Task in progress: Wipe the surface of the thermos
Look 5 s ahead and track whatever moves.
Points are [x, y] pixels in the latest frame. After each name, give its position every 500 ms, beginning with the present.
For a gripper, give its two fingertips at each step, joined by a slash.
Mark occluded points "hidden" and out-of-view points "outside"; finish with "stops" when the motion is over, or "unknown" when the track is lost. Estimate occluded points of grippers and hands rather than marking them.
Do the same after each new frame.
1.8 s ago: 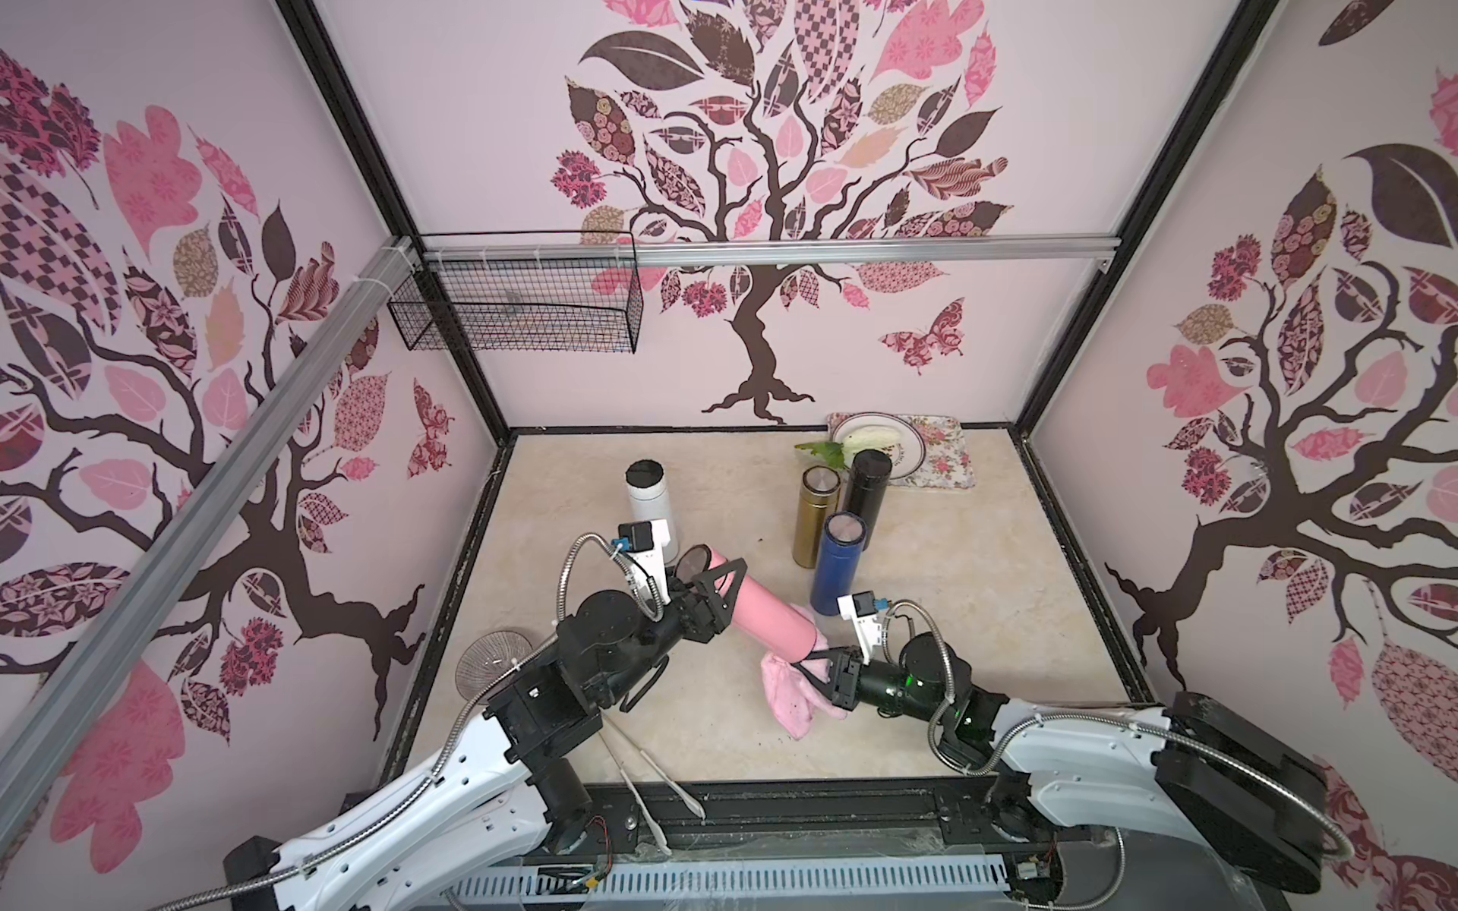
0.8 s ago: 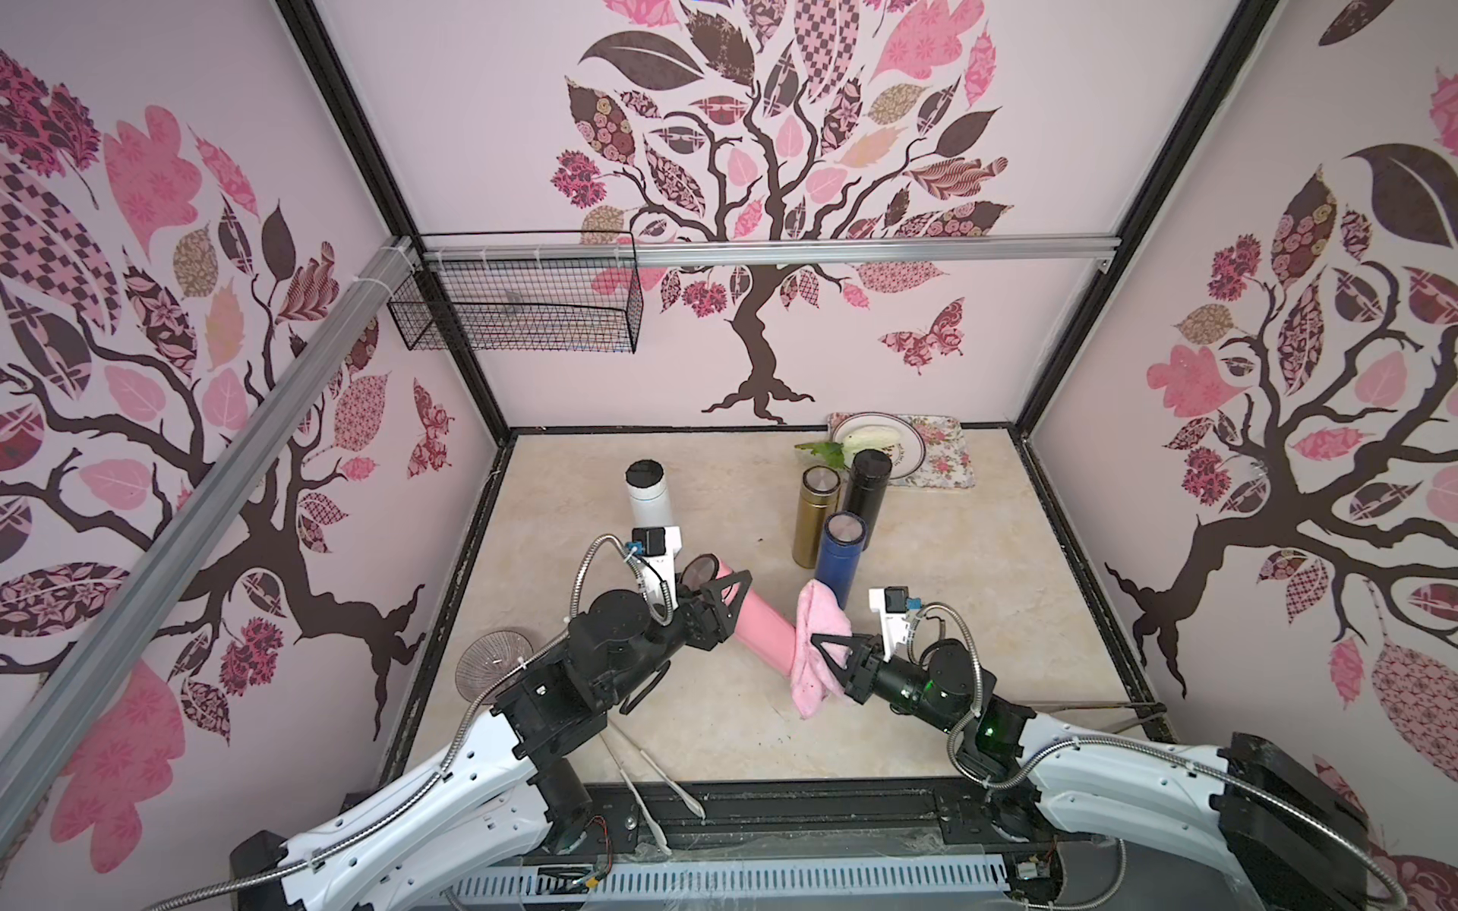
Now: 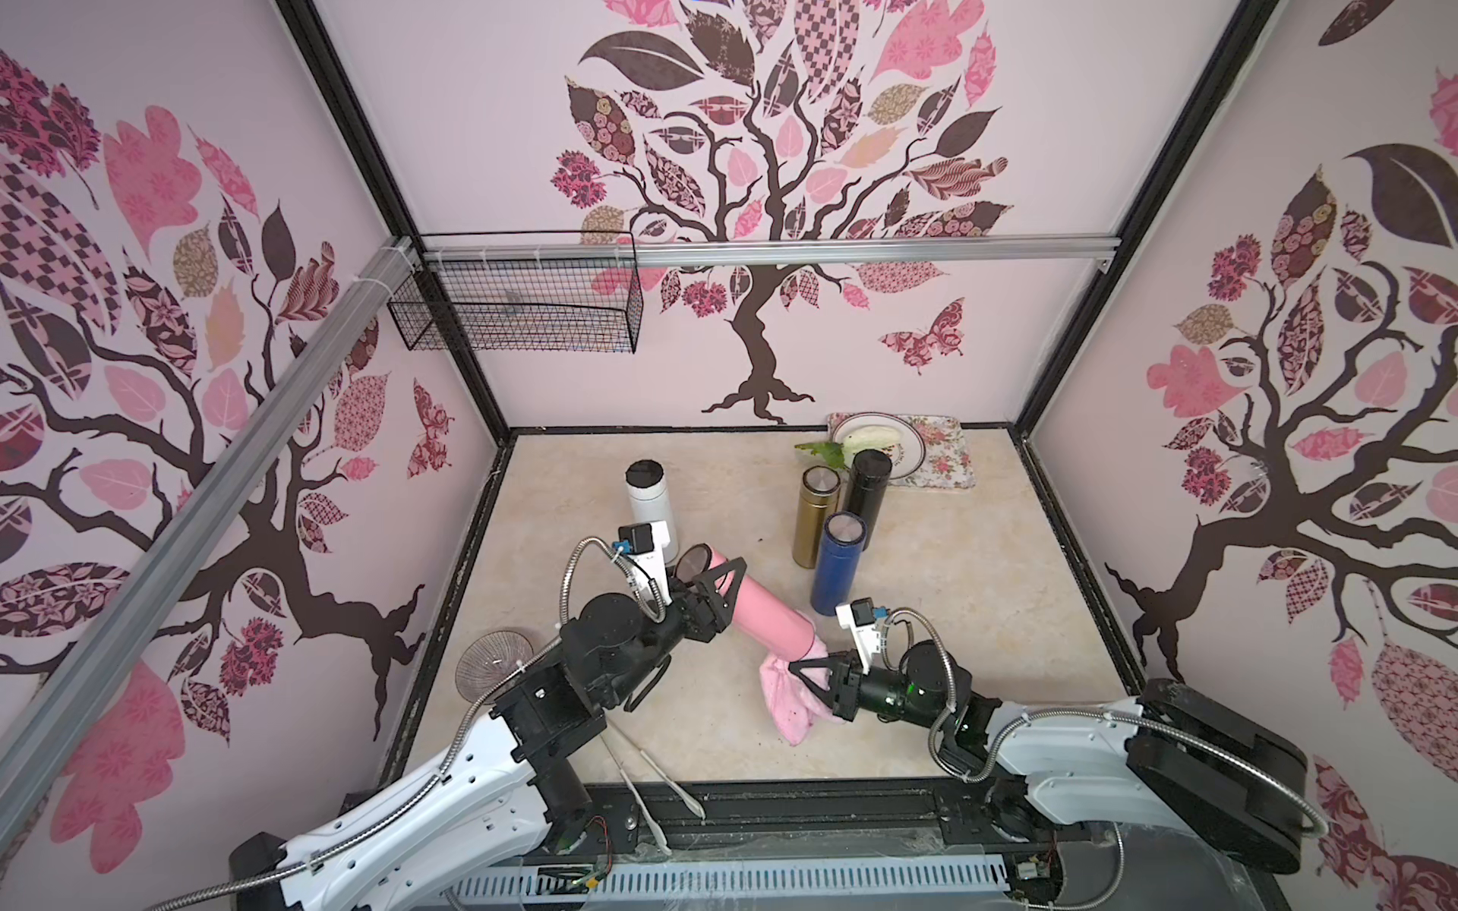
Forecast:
pink thermos: [754, 606] [745, 615] [740, 572] [748, 544] [755, 516] [760, 494] stops
pink cloth: [795, 690] [811, 660] [854, 610] [858, 611] [862, 612] [864, 613] [855, 615] [846, 618] [838, 622] stops
left gripper: [745, 563]/[715, 594] [743, 567]/[708, 597] [763, 542]/[722, 540] [770, 516]/[730, 513] [778, 490]/[738, 486] [782, 468]/[743, 463] [773, 462]/[735, 458] [758, 461]/[720, 457] [719, 475]/[678, 476] [681, 490]/[636, 494] [682, 485]/[637, 489]
right gripper: [788, 663]/[793, 672] [806, 654]/[811, 663] [852, 604]/[854, 613] [855, 605]/[858, 614] [859, 607]/[861, 616] [860, 608]/[862, 617] [852, 609]/[854, 619] [843, 611]/[846, 620] [834, 614]/[836, 623] stops

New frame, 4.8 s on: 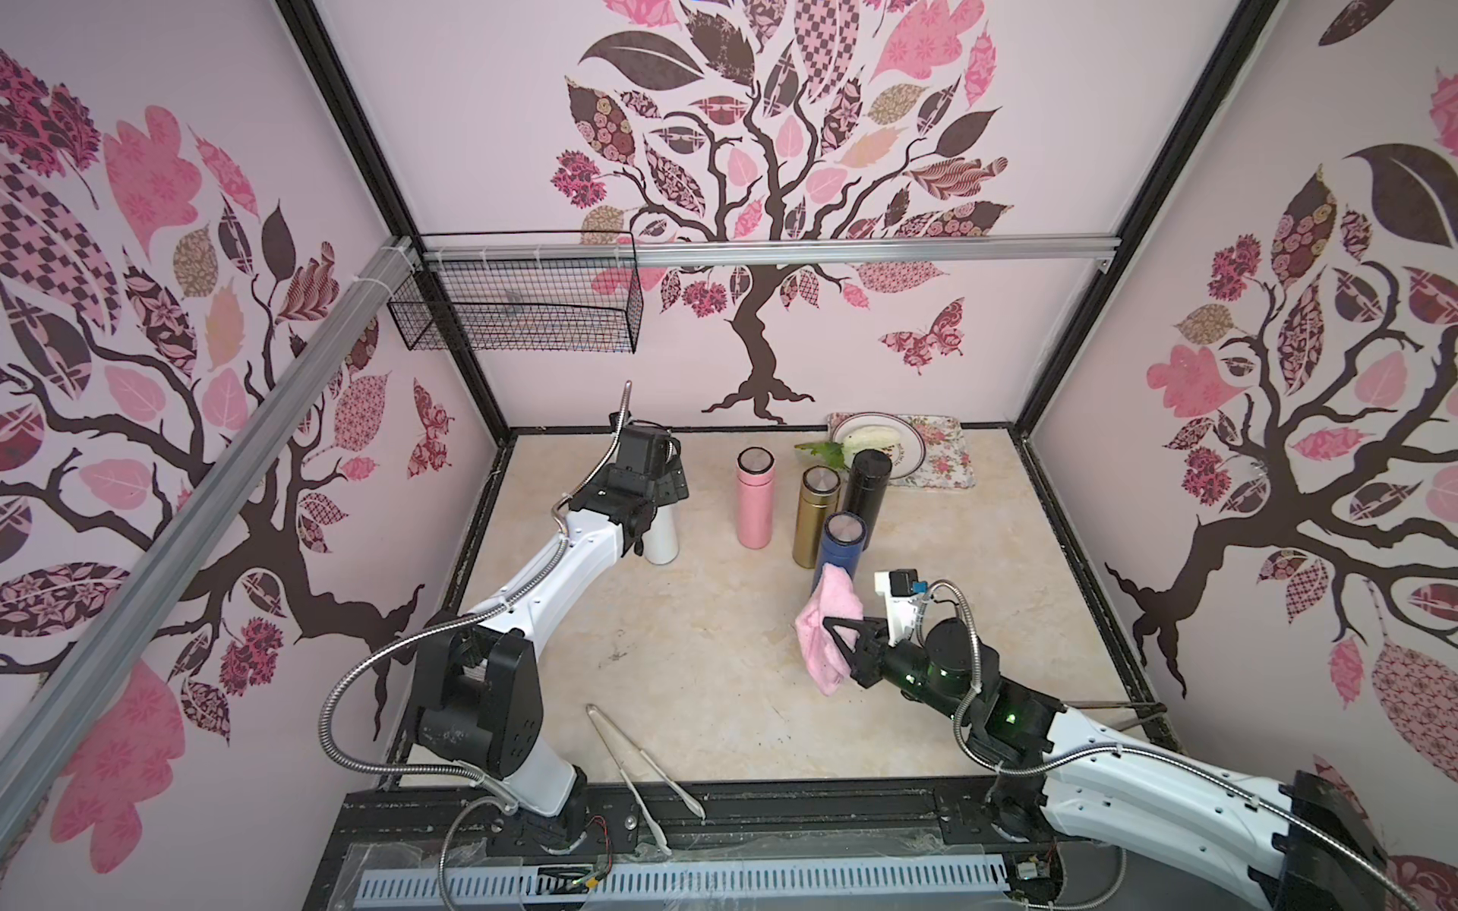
white thermos: [652, 510] [656, 507] [667, 523] [699, 570] [724, 596] [720, 613] [718, 623] [725, 631] stops
pink cloth: [829, 626] [826, 625] [811, 636] [770, 661] [736, 660] [754, 651] [756, 638] [776, 654] [769, 660] [767, 672] [769, 674]
left gripper: [681, 487]/[636, 492] [683, 481]/[638, 484] [685, 493]/[647, 504] [699, 540]/[673, 569] [724, 563]/[701, 598] [727, 576]/[699, 608] [732, 588]/[696, 615] [744, 598]/[702, 620] [750, 606]/[706, 623] stops
right gripper: [825, 617]/[827, 626] [822, 616]/[826, 625] [805, 626]/[809, 635] [761, 648]/[763, 657] [726, 643]/[729, 652] [747, 642]/[752, 651] [745, 625]/[748, 634] [762, 641]/[764, 650] [755, 644]/[757, 653] stops

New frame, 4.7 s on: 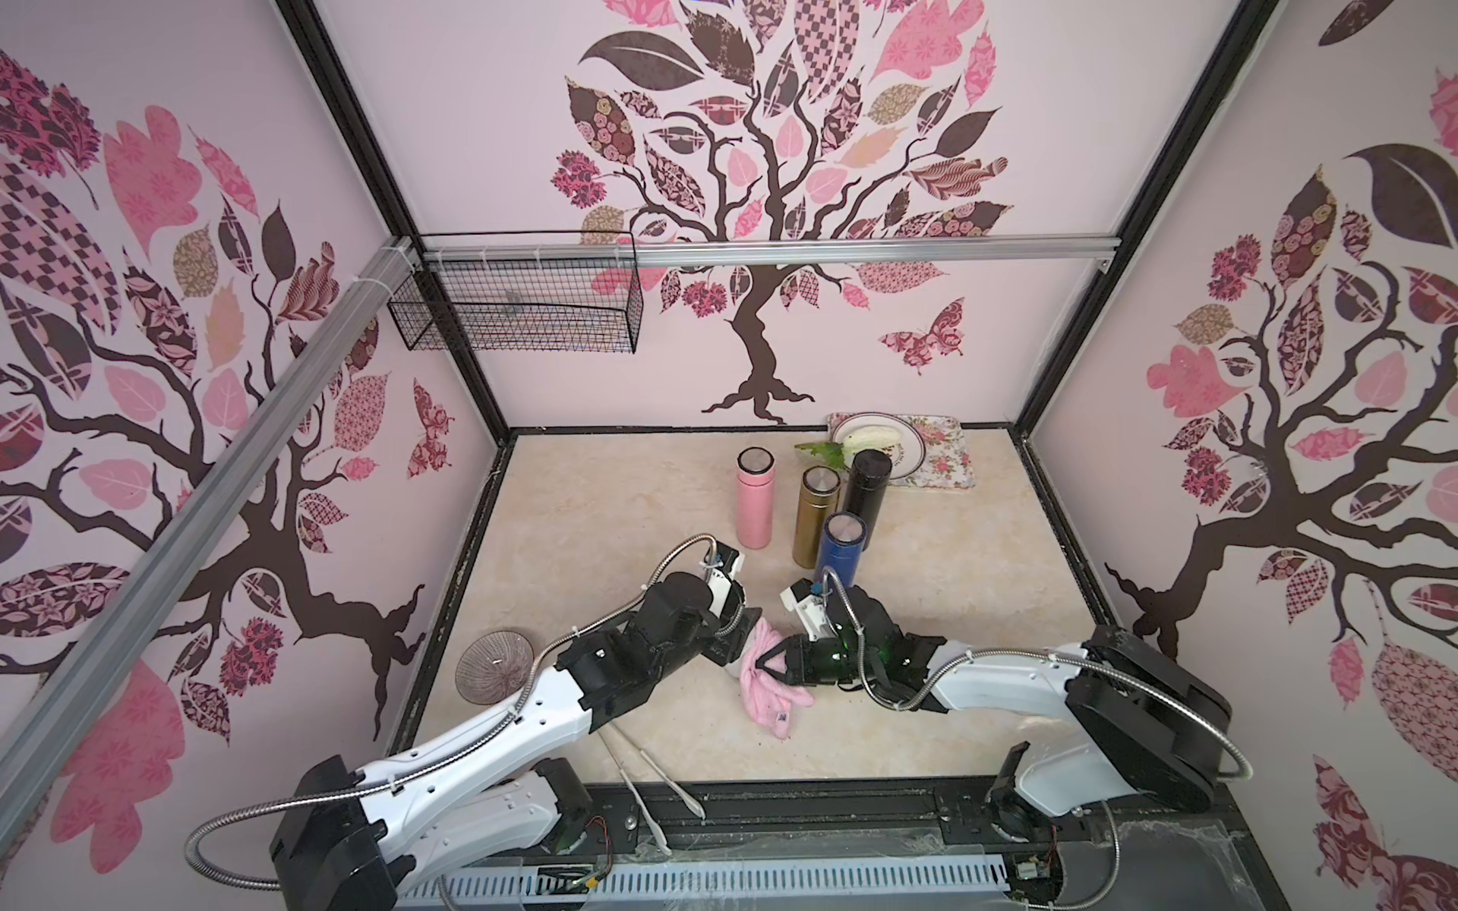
pink cloth: [770, 679] [768, 672] [766, 647] [781, 665] [782, 672] [769, 669] [768, 674] [768, 662] [768, 650] [763, 638] [775, 637]
right gripper: [756, 658]/[759, 667] [754, 651]/[756, 660] [752, 628]/[755, 637] [768, 646]/[770, 656] [768, 655]/[770, 664] [756, 653]/[759, 662] [758, 661]/[759, 670] [761, 653]/[761, 662] [765, 644]/[763, 654] [759, 632]/[756, 641] [767, 628]/[766, 637]

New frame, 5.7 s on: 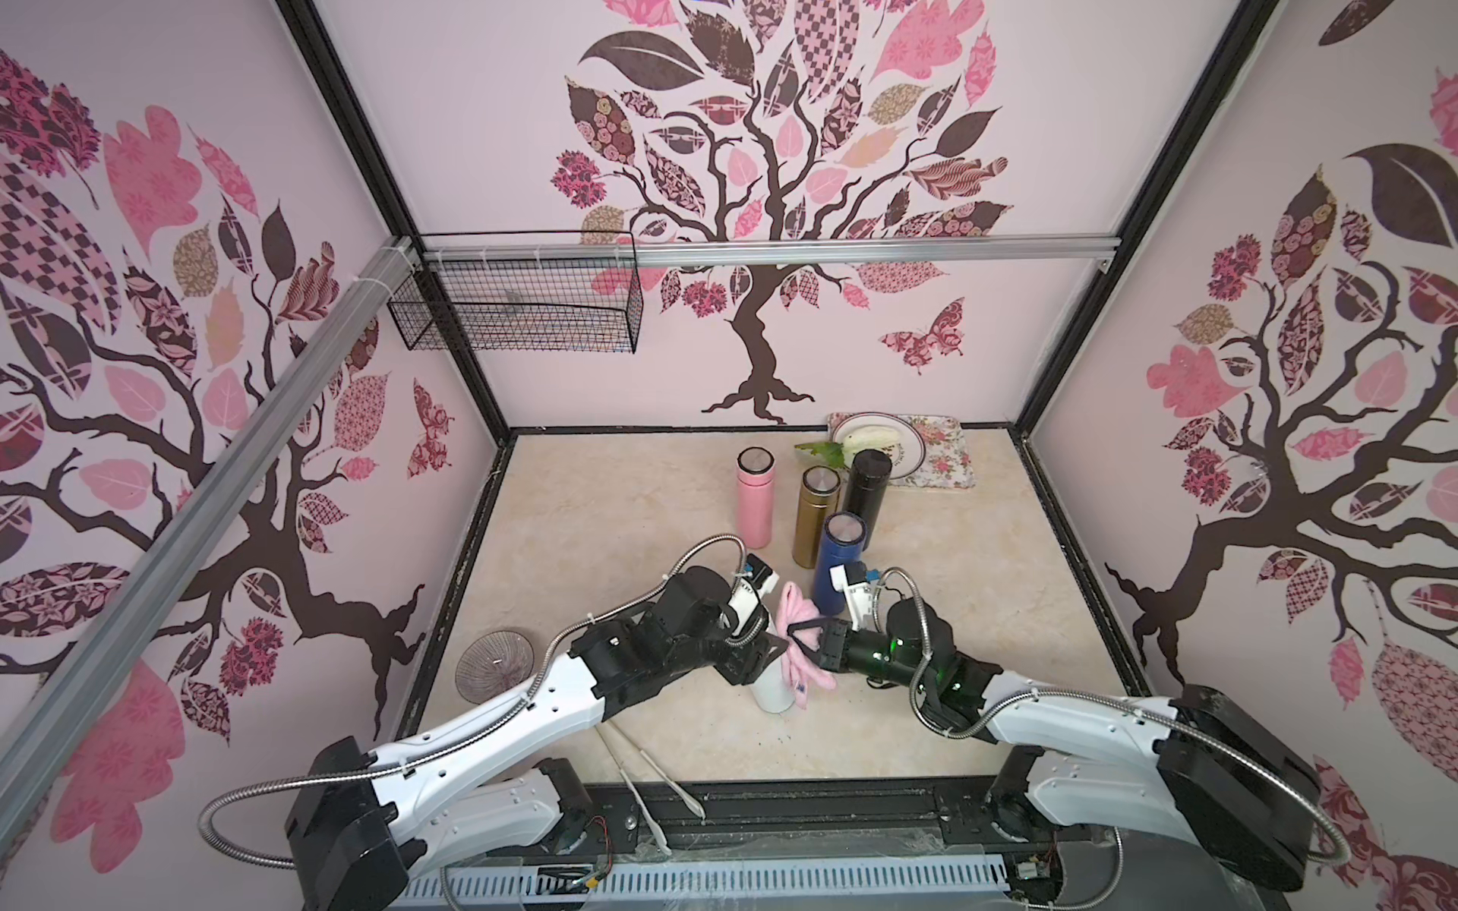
white thermos: [763, 656] [774, 667] [784, 679] [790, 682] [794, 679] [790, 691] [782, 679] [768, 654] [754, 621] [752, 597] [751, 583]
pink cloth: [802, 640] [812, 645] [823, 649] [828, 645] [829, 633] [822, 616] [828, 662] [805, 692] [754, 671] [743, 652] [742, 643]
left gripper: [786, 642]/[743, 635] [800, 659]/[755, 646] [814, 676]/[767, 656] [823, 682]/[774, 660] [828, 681]/[776, 658] [826, 697]/[773, 671] [814, 681]/[766, 659] [796, 641]/[750, 636] [775, 596]/[734, 616] [765, 575]/[733, 606] [759, 561]/[731, 594]
right gripper: [788, 626]/[791, 635] [800, 630]/[802, 639] [811, 634]/[813, 643] [817, 630]/[819, 639] [820, 621]/[822, 630] [807, 607]/[810, 616] [815, 650]/[817, 660] [795, 684]/[797, 693] [747, 665]/[745, 673] [738, 638]/[731, 645] [739, 633]/[732, 640]

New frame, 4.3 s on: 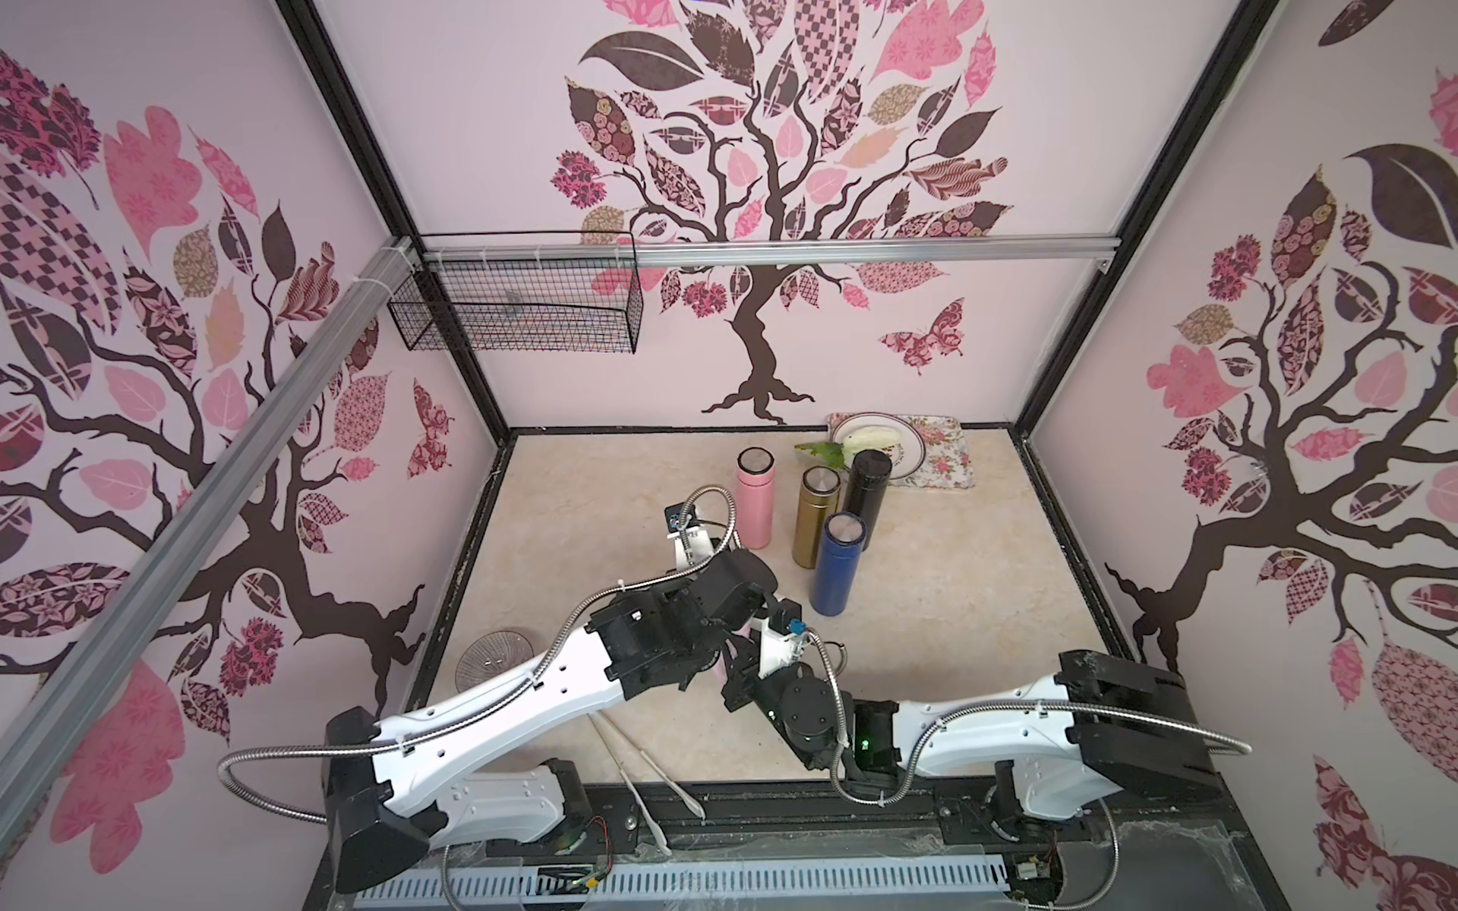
white thermos: [754, 604] [750, 588] [754, 576] [740, 578] [742, 611] [743, 638] [743, 647] [750, 645] [746, 643] stops
pink cloth: [743, 656] [743, 647] [740, 638] [779, 638] [786, 625] [781, 615] [802, 670] [788, 606] [763, 592] [754, 582] [756, 579]
left gripper: [768, 581]/[734, 610] [761, 567]/[731, 599] [756, 551]/[731, 588] [734, 549]/[715, 588] [753, 588]/[717, 605] [765, 633]/[722, 624] [772, 649]/[727, 629] [774, 651]/[731, 626] [773, 647]/[728, 625] stops
right gripper: [736, 640]/[729, 647] [740, 635]/[734, 642] [736, 629]/[729, 635] [779, 635]/[772, 640] [777, 618]/[777, 625] [768, 606]/[770, 615] [791, 656]/[793, 665] [777, 592]/[779, 601] [759, 584]/[761, 593] [752, 577]/[754, 586] [753, 573]/[755, 582]

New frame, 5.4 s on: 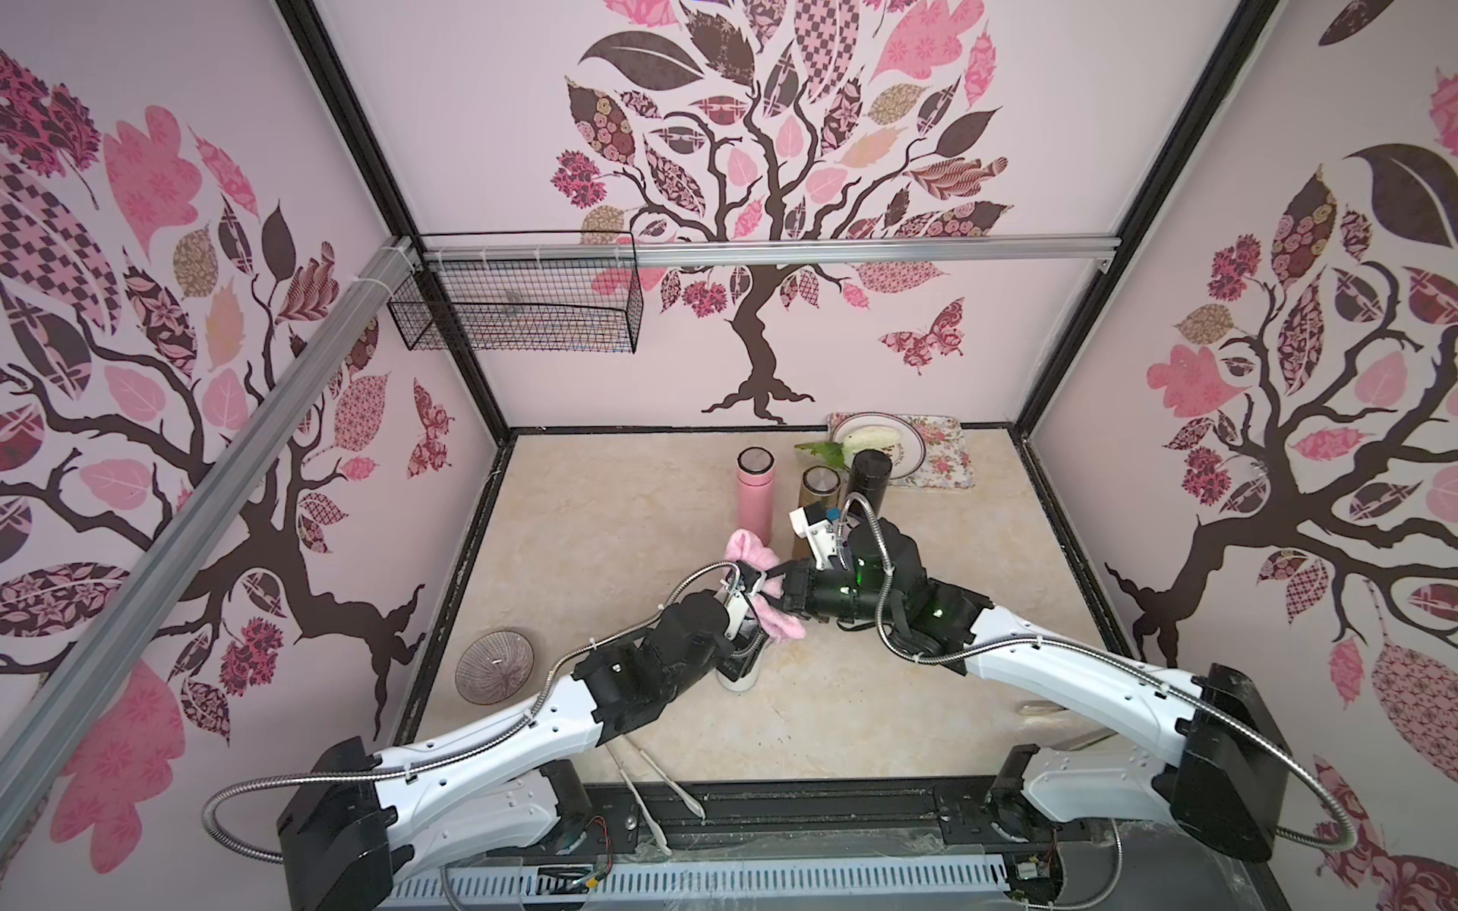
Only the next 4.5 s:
white thermos: [738, 638] [747, 635] [747, 635] [749, 635] [737, 629] [716, 598] [727, 576] [736, 583] stops
pink cloth: [763, 583] [750, 563] [777, 585] [753, 567] [786, 586] [813, 650] [779, 663] [791, 654] [790, 655] [795, 667]
left gripper: [765, 635]/[720, 617] [774, 626]/[727, 615] [772, 629]/[727, 615] [774, 625]/[728, 613] [764, 615]/[718, 610] [727, 572]/[692, 594] [724, 542]/[695, 574] [736, 549]/[704, 578] stops
right gripper: [759, 576]/[761, 585] [745, 553]/[747, 563] [763, 578]/[765, 588] [744, 558]/[747, 567] [778, 577]/[780, 586] [806, 639]/[808, 648] [772, 638]/[774, 647] [786, 633]/[788, 642] [786, 635]/[788, 645] [786, 649]/[788, 658]

